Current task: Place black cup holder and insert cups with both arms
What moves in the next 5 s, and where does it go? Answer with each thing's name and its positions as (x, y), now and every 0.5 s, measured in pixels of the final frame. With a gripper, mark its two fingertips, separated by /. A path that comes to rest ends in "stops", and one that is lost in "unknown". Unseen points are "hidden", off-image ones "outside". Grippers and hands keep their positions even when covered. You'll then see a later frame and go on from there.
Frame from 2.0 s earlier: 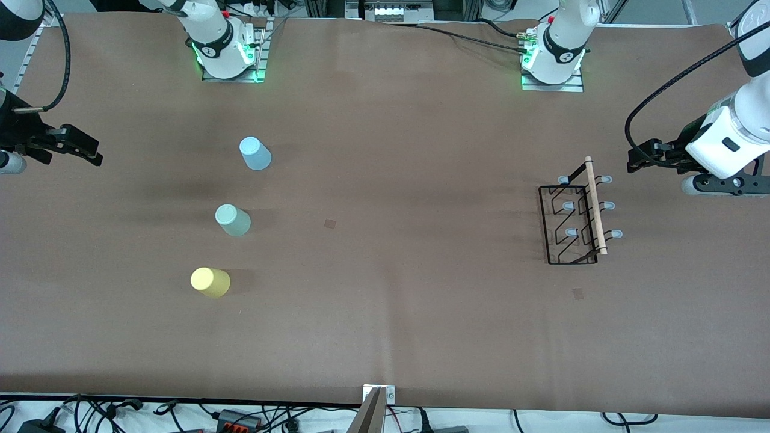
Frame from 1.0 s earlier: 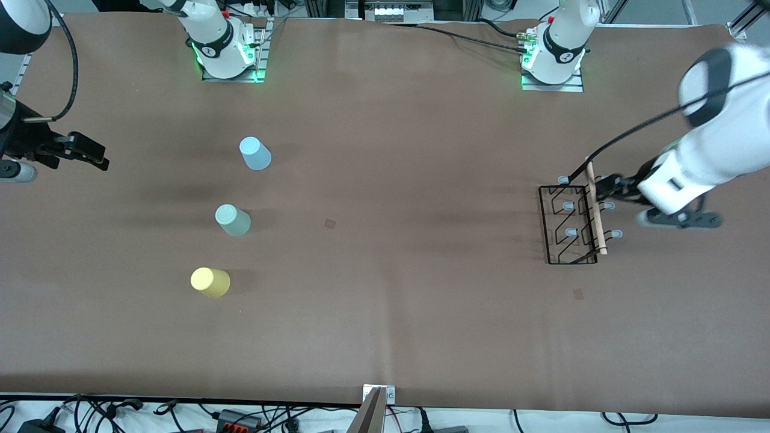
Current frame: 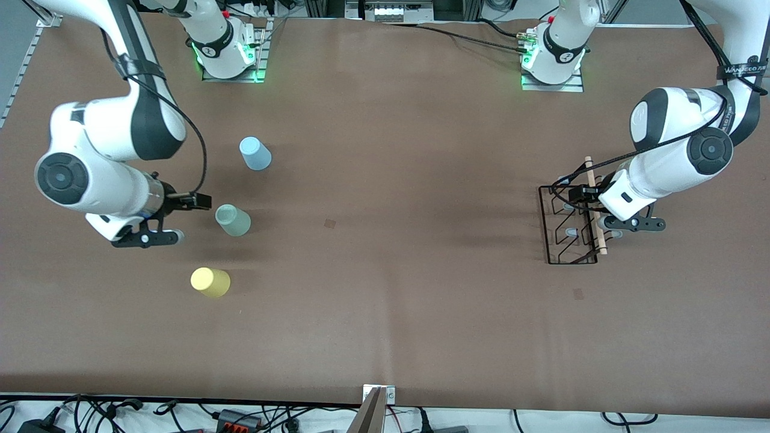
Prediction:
black wire cup holder with wooden handle: (577, 216) (572, 214) (531, 207) (425, 202) (384, 216) (359, 224) stops
pale green cup: (232, 220) (232, 220) (232, 220) (231, 220) (223, 220) (229, 214) (259, 199) (295, 185) (328, 179) (329, 186) (333, 196)
robot's left gripper: (572, 202)/(604, 203) (583, 202)/(591, 202) (536, 189)/(542, 189) (423, 171)/(430, 171) (360, 186)/(366, 186) (348, 205)/(356, 206) (394, 210)/(426, 209) (552, 232)/(596, 232) (580, 230)/(623, 232) (614, 229)/(657, 231) (653, 179)/(703, 181)
robot's right gripper: (168, 208)/(206, 207) (200, 218)/(234, 219) (210, 215)/(242, 217) (211, 213)/(242, 216) (213, 217)/(235, 219) (201, 206)/(225, 208) (222, 194)/(245, 198) (282, 172)/(305, 177) (311, 169)/(335, 174) (313, 176)/(335, 182) (304, 183)/(336, 193)

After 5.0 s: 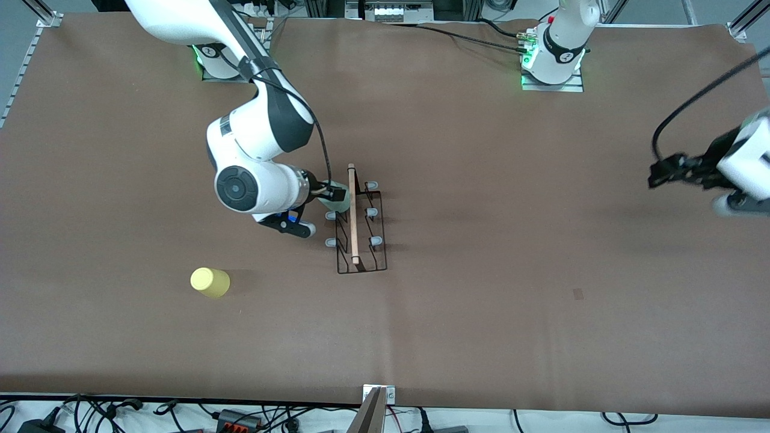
yellow cup: (211, 281) (211, 281) (211, 281) (211, 281) (211, 283) (238, 279) (292, 261) (315, 252) (323, 247) (329, 244) (331, 245)
robot's left gripper: (651, 184)/(700, 185) (631, 174)/(678, 176) stops
robot's right gripper: (305, 182)/(338, 191) (221, 234)/(254, 249) (185, 275)/(220, 279) (187, 276)/(220, 278) (194, 281)/(216, 283) (209, 279)/(233, 278) (281, 258)/(307, 254) (293, 246)/(319, 244) (302, 242)/(328, 239) (313, 238)/(338, 236) (315, 245)/(341, 243)

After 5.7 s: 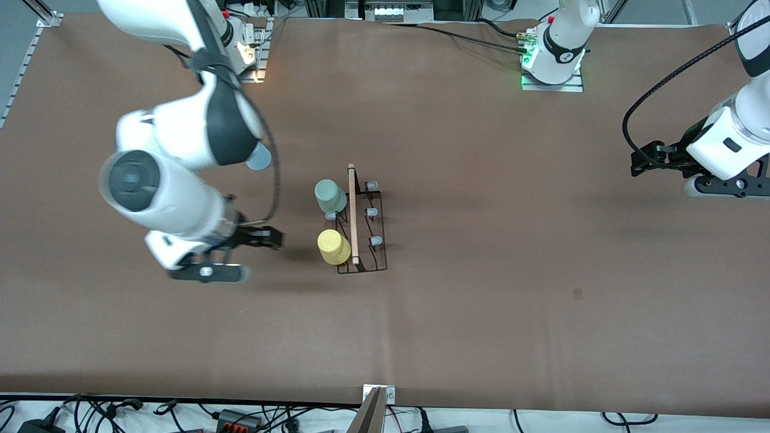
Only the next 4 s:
robot's right gripper: (232, 244)/(273, 245) (147, 246)/(190, 251) (111, 242)/(154, 248) (36, 202)/(80, 208) (43, 187)/(88, 192) (56, 165)/(101, 168) stops

